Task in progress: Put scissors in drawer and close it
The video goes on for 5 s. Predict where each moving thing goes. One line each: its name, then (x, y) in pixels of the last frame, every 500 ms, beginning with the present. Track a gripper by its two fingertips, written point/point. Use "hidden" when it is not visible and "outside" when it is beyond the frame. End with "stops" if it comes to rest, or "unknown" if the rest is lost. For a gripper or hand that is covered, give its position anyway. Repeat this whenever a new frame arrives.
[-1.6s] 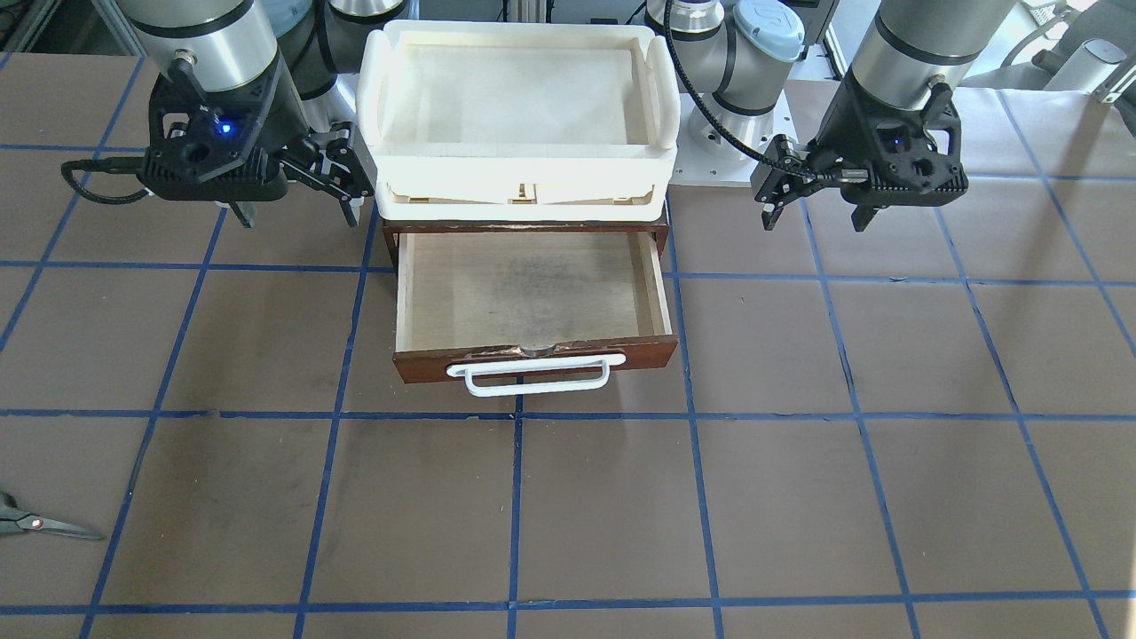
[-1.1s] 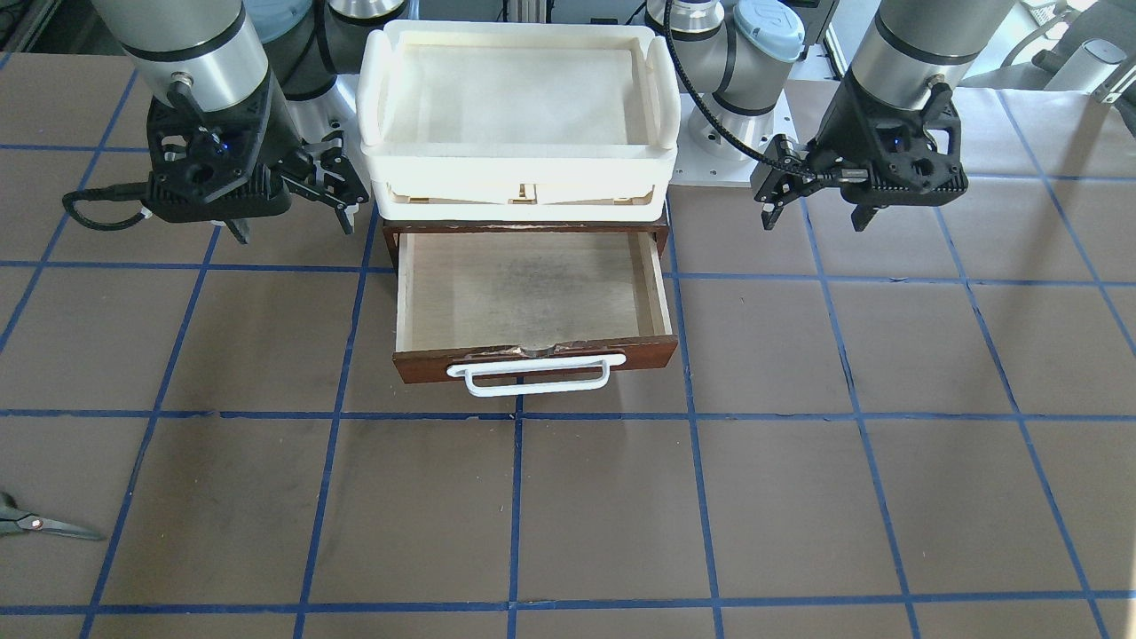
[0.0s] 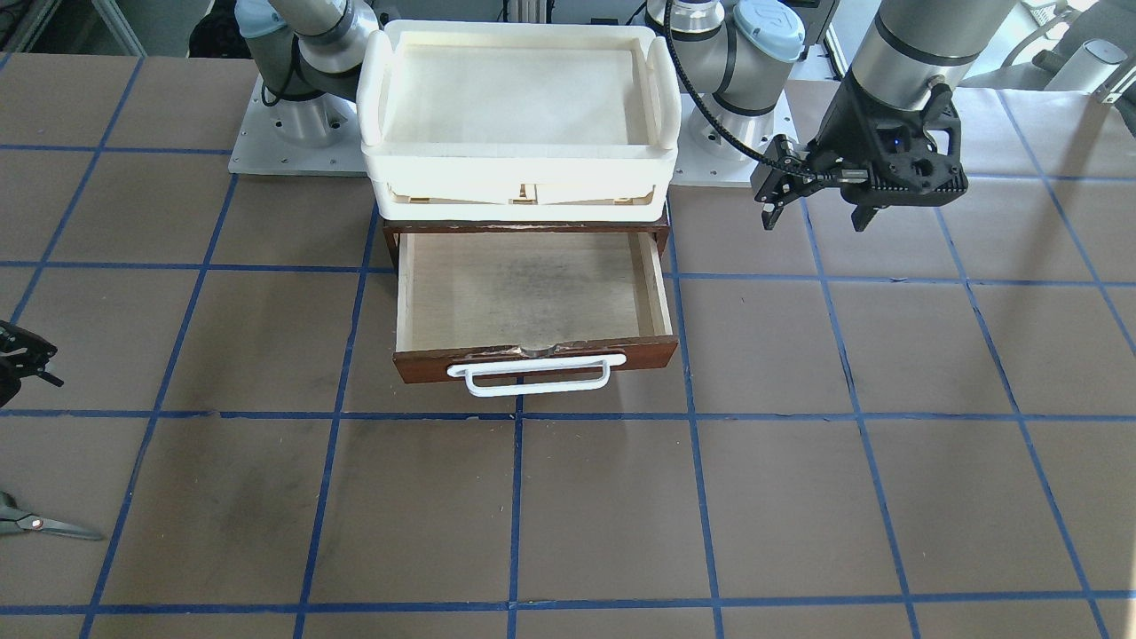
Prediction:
orange-handled scissors: (21, 522) (21, 522) (21, 522) (21, 522) (21, 522) (21, 522) (20, 520) (14, 515) (8, 510) (23, 491) (109, 435)
robot's right gripper: (59, 383)/outside (35, 434)/outside (40, 463)/(11, 531) (38, 474)/(13, 534) (39, 476)/(15, 535) (39, 477)/(15, 536) (37, 485)/(17, 535) (34, 490)/(16, 535) (21, 502)/(10, 527) outside (116, 422)/(98, 449)

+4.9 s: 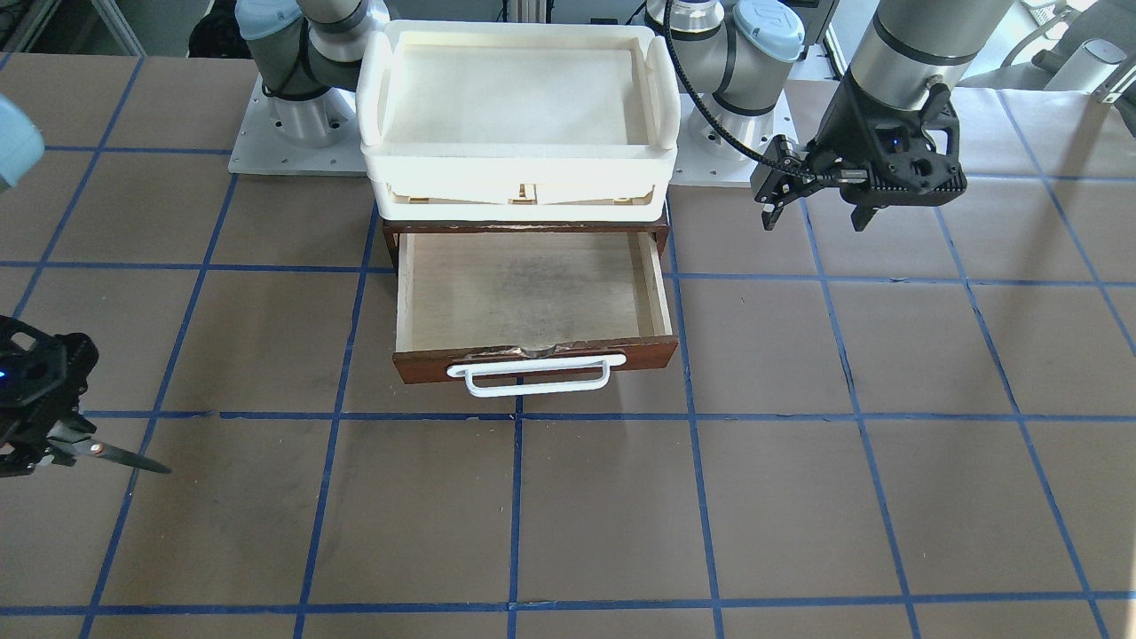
orange-handled scissors: (80, 447) (242, 382) (404, 316) (523, 273) (527, 292) (529, 306) (529, 314) (528, 318) stops
robot's right gripper: (79, 437)/(61, 464) (310, 348)/(297, 374) (483, 273)/(475, 296) (531, 263)/(527, 284) (537, 287)/(533, 308) (538, 295)/(534, 315) (538, 301)/(535, 321) (534, 305)/(531, 326) (535, 310)/(533, 330) stops

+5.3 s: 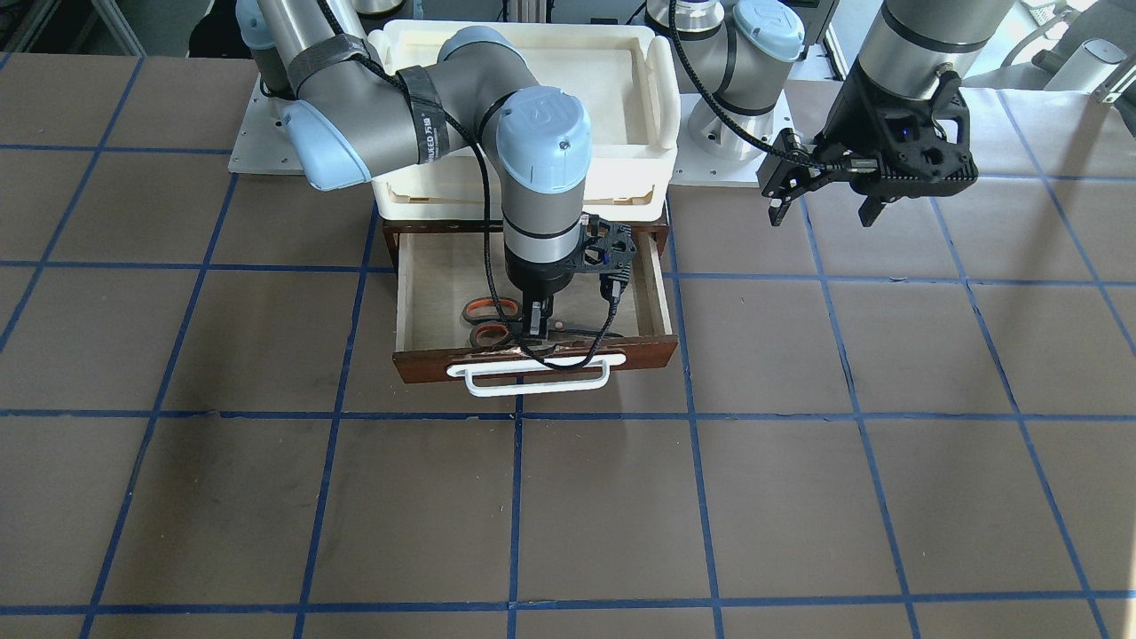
robot's left gripper: (860, 220)/(777, 220) (860, 220)/(777, 220) (860, 219)/(777, 220) (860, 218)/(777, 218) (862, 217)/(779, 217) (860, 225)/(777, 225) (869, 246)/(789, 249) (866, 262)/(788, 267) (840, 307)/(758, 312) (771, 370)/(688, 376) (685, 414)/(609, 425)
robot's right gripper: (542, 315)/(539, 336) (542, 315)/(540, 336) (552, 307)/(550, 331) (555, 292)/(551, 334) (546, 261)/(537, 311) (475, 189)/(443, 251) (362, 136)/(277, 185) (317, 146)/(216, 161) (291, 183)/(191, 182) stops

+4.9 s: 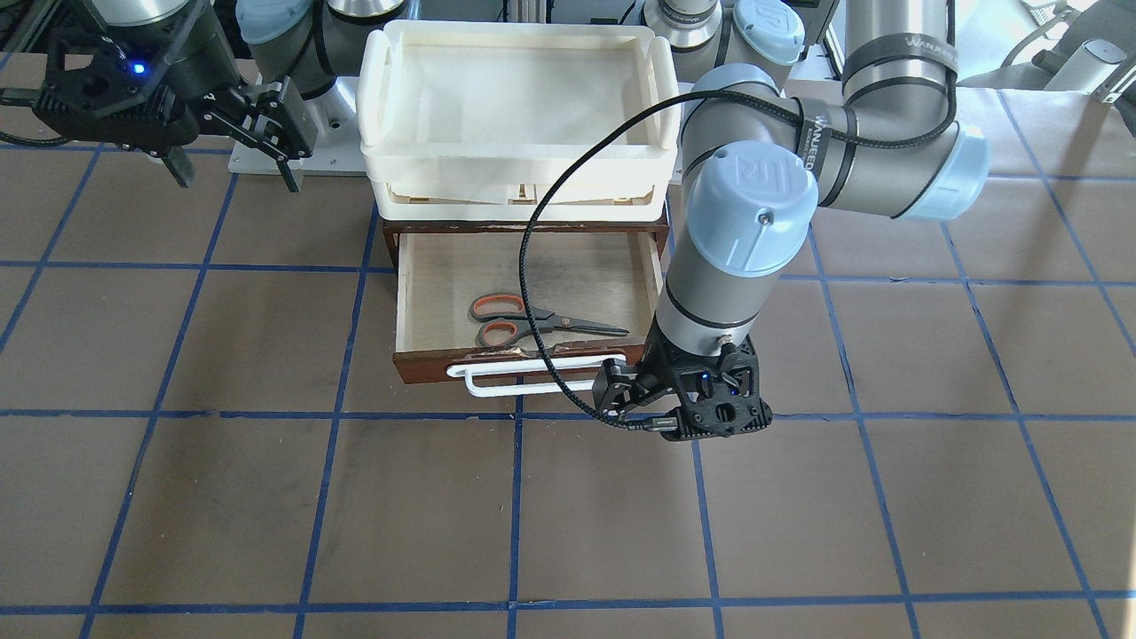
orange-handled scissors: (541, 321) (541, 321) (541, 320) (538, 315) (538, 306) (539, 295) (540, 284) hidden hidden hidden hidden
wooden drawer with white handle: (533, 307) (533, 307) (532, 305) (530, 300) (529, 291) (529, 282) (529, 272) (528, 263) (528, 255) (527, 248) (526, 244)
robot's left gripper: (699, 408)/(621, 418) (640, 433)/(569, 447) (618, 411)/(550, 427) (611, 387)/(544, 403) (613, 367)/(546, 383) (615, 354)/(549, 370) (619, 340)/(553, 356) (619, 321)/(553, 337) (614, 306)/(549, 321) (610, 292)/(546, 308) (609, 280)/(546, 295)

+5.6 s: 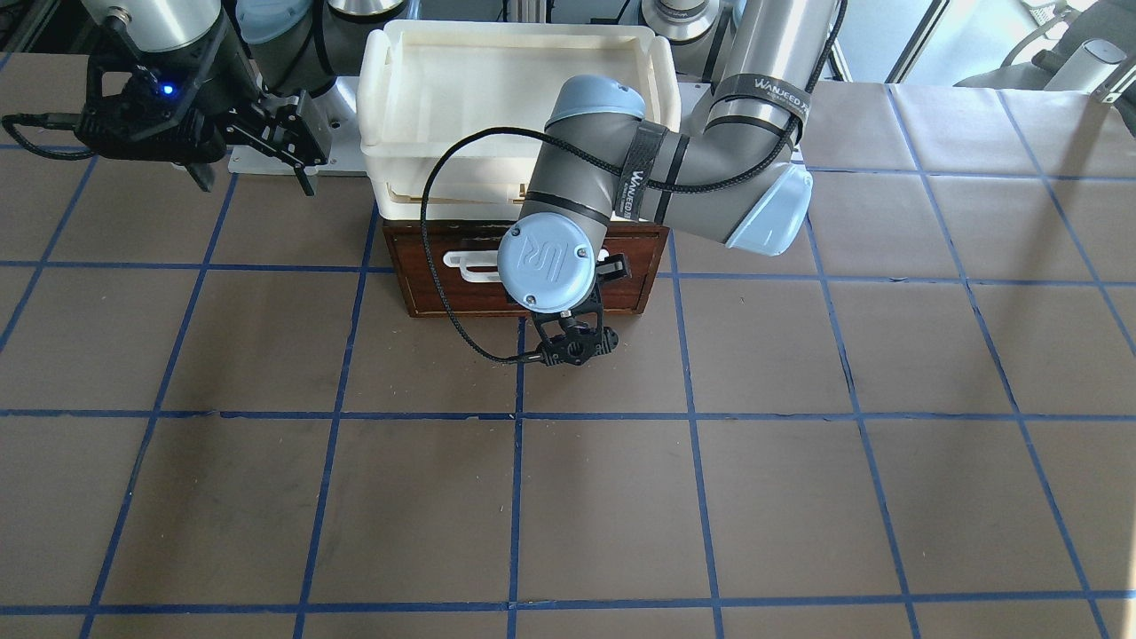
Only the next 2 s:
robot's left gripper: (606, 272)/(543, 288) (605, 292)/(539, 308) (676, 335)/(596, 346) (809, 318)/(720, 328) (878, 286)/(788, 294)

